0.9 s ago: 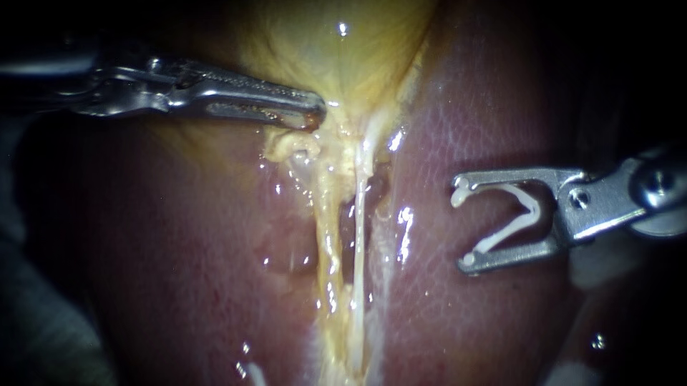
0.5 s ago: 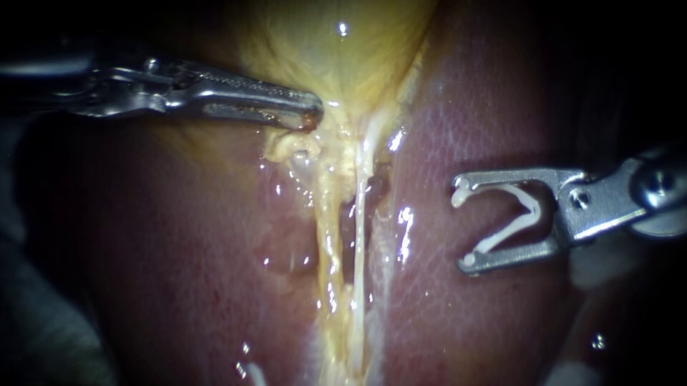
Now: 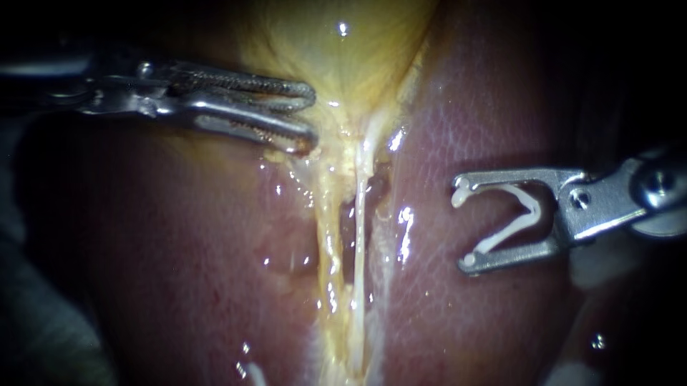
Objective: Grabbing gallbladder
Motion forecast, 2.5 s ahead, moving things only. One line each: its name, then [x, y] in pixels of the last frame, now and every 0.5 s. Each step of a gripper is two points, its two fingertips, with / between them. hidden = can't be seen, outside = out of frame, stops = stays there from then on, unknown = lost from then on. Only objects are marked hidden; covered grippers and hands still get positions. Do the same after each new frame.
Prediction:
left gripper: [315, 95]/[316, 143] [290, 78]/[284, 162] [299, 100]/[295, 167] [308, 122]/[305, 172] [314, 134]/[309, 160] [309, 133]/[304, 148]

